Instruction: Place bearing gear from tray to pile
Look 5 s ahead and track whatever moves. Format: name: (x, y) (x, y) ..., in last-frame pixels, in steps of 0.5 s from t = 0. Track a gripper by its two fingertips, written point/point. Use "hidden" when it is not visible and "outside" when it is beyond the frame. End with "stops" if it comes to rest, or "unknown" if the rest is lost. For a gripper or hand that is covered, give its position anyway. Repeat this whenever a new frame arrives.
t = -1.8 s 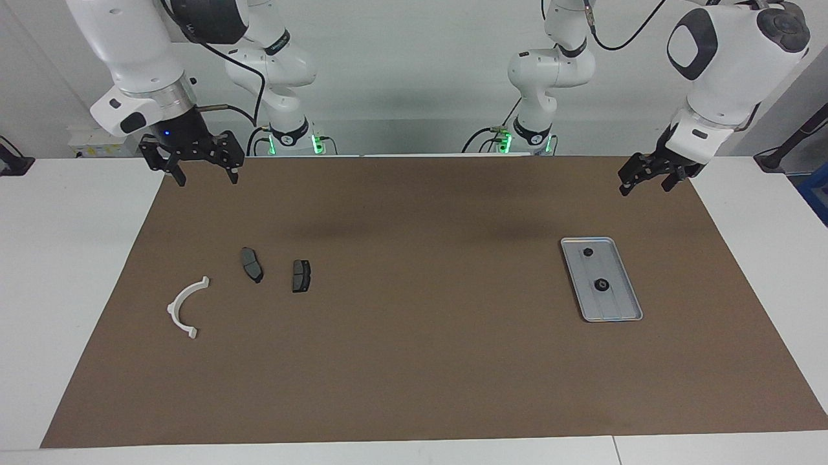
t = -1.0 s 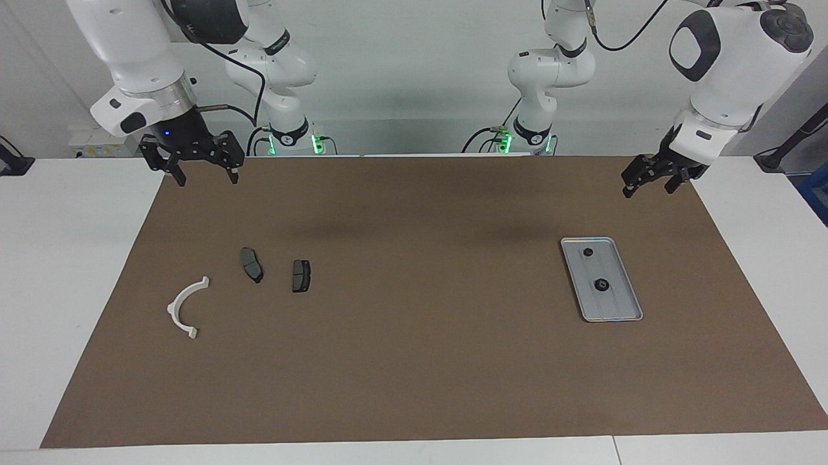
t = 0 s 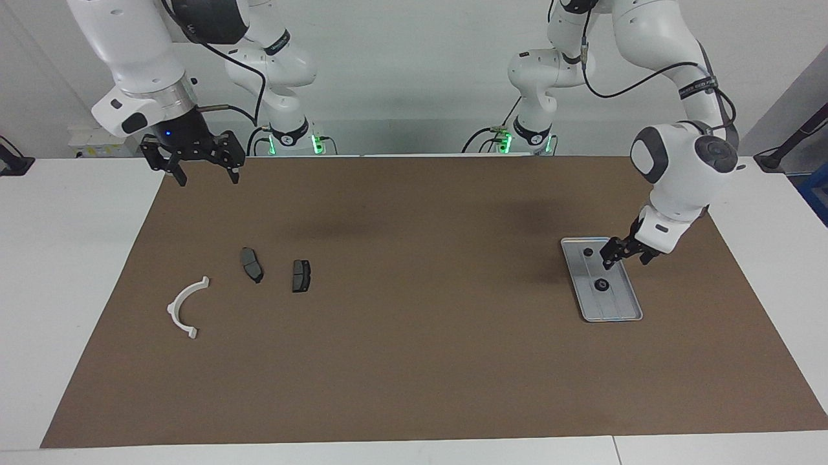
larger black bearing gear: (602, 284) (602, 284) (602, 284) (602, 284) (599, 282) (491, 283) (451, 277) stops
robot's left gripper: (603, 276)/(636, 270) (598, 290)/(627, 284) (595, 289)/(617, 285) (595, 289)/(615, 285) (596, 286)/(607, 283) (491, 290)/(501, 283) (448, 283)/(457, 276) (447, 281)/(455, 274) (447, 280)/(462, 268) (524, 262)/(554, 249) (579, 251)/(608, 249)
robot's right gripper: (186, 182)/(234, 180) (188, 181)/(236, 179) (187, 179)/(236, 176) (187, 178)/(235, 175) (188, 178)/(236, 175) (188, 178)/(237, 175) (188, 178)/(237, 175) (188, 178)/(237, 175) (188, 177)/(237, 175) (189, 177)/(238, 175) (264, 167)/(309, 169)

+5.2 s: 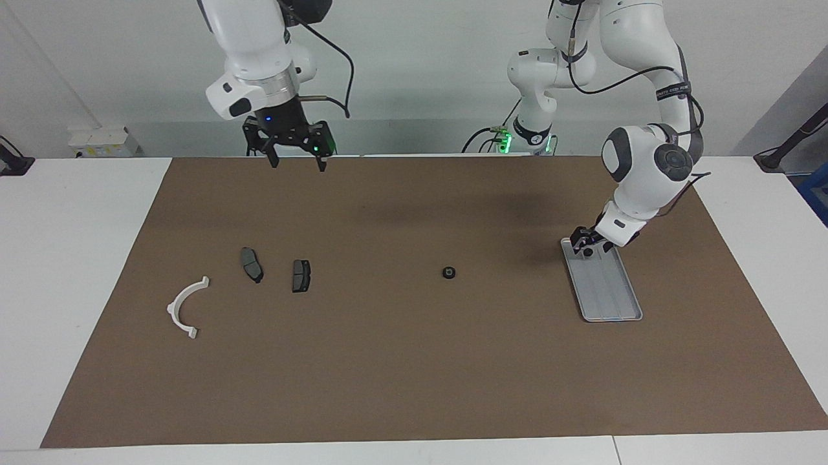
larger black bearing gear: (449, 273) (449, 273) (449, 273) (449, 273) (449, 273) (449, 273) (449, 273) (451, 273) (453, 274) (443, 270) (327, 250)
smaller black bearing gear: (587, 252) (587, 252) (587, 252) (587, 252) (587, 252) (588, 248) (595, 239) (595, 237) (595, 235) (594, 238) (496, 259)
robot's left gripper: (577, 252)/(603, 250) (584, 251)/(604, 249) (581, 253)/(601, 250) (583, 253)/(599, 250) (583, 253)/(598, 251) (586, 253)/(594, 252) (596, 237)/(604, 236) (597, 235)/(604, 233) (596, 236)/(603, 233) (591, 242)/(598, 239) (503, 262)/(509, 258)
robot's right gripper: (311, 165)/(352, 171) (391, 210)/(427, 220) (419, 246)/(453, 258) (429, 265)/(462, 278) (436, 266)/(469, 277) (437, 272)/(467, 282) (439, 273)/(465, 282) (444, 276)/(461, 282) (447, 277)/(459, 282) (419, 269)/(432, 273) (329, 250)/(346, 250)

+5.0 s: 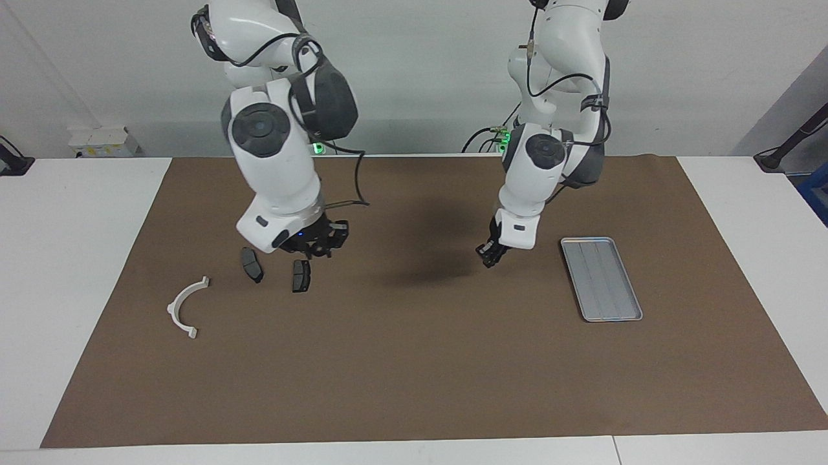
larger black bearing gear: (316, 248) (244, 297) (239, 322) (239, 333) stops
smaller black bearing gear: (486, 261) (450, 279) stops
robot's left gripper: (493, 265)/(500, 261) (456, 284)/(462, 280) (449, 280)/(455, 276) (446, 279)/(455, 273) (513, 267)/(540, 247) (614, 199)/(647, 187) (623, 199)/(657, 188) stops
robot's right gripper: (316, 254)/(333, 252) (244, 303)/(261, 298) (242, 330)/(257, 325) (233, 343)/(248, 337) (234, 343)/(252, 336) (235, 334)/(275, 321) (344, 267)/(382, 272) (417, 238)/(451, 249) (433, 259)/(466, 270) (436, 269)/(465, 279) (436, 274)/(463, 283)

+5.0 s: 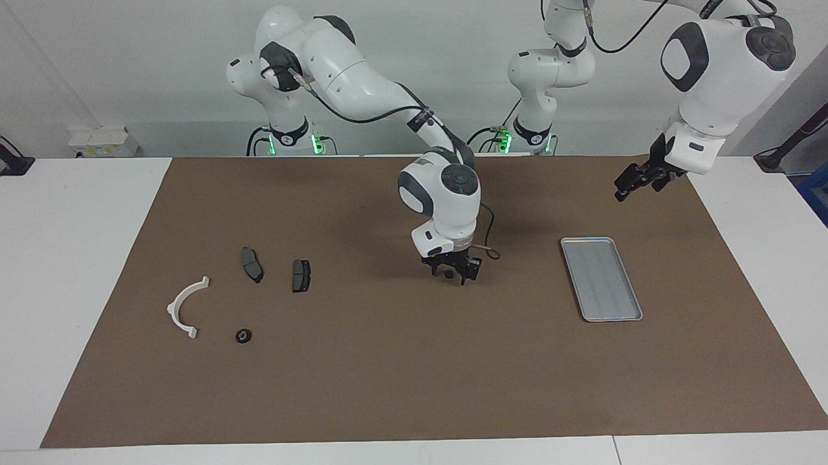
smaller black bearing gear: (449, 274) (449, 274) (450, 275) (431, 277) (386, 282) (323, 300) (279, 325) stops
robot's right gripper: (436, 274)/(463, 283) (440, 276)/(462, 283) (449, 279)/(457, 282) (439, 278)/(448, 281) (360, 287)/(370, 288) (275, 321)/(286, 319) (275, 335)/(285, 332) (273, 335)/(292, 330) (256, 333)/(296, 323) (235, 324)/(278, 316) (206, 263)/(253, 256)

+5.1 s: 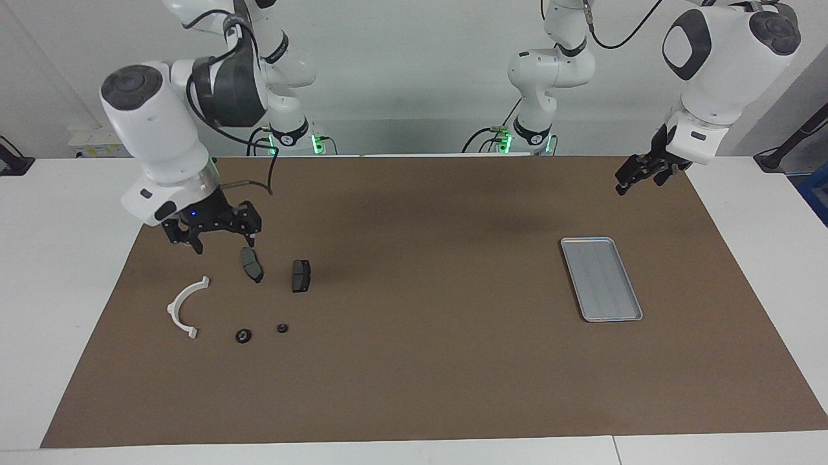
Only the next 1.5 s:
robot's right gripper: (203, 253)/(251, 247) (186, 171)/(235, 167) (182, 162)/(230, 161) (186, 174)/(234, 172)

